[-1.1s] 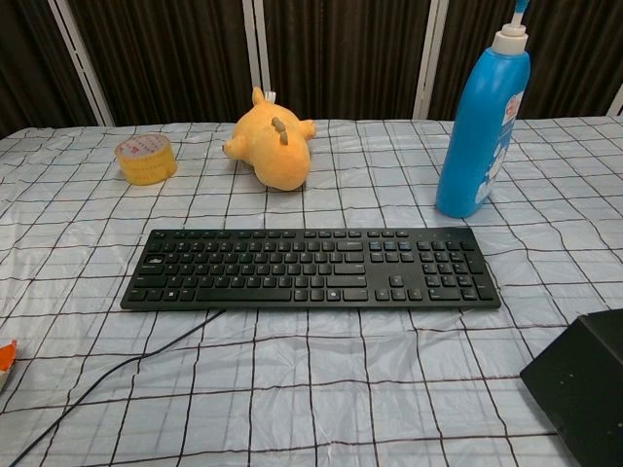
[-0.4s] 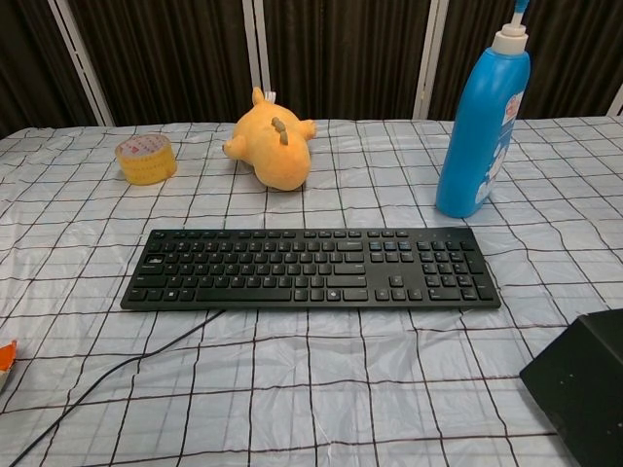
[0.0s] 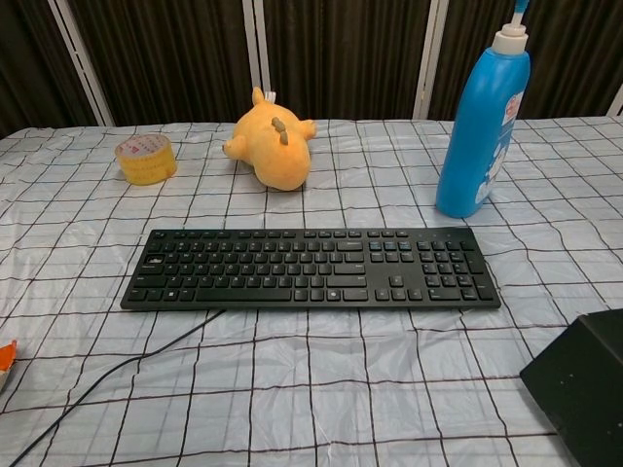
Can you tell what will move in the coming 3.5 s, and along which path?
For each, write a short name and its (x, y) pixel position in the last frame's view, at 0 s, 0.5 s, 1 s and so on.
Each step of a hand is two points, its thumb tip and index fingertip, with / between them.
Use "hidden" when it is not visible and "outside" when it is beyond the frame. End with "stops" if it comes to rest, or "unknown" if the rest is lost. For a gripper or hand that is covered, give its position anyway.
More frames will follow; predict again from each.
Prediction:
left robot hand: outside (0, 261)/(50, 239) (37, 293)/(113, 274) (86, 309)/(148, 289) (95, 307)/(153, 288) (103, 313)/(163, 292) (103, 315)/(163, 294) (103, 278)/(163, 257)

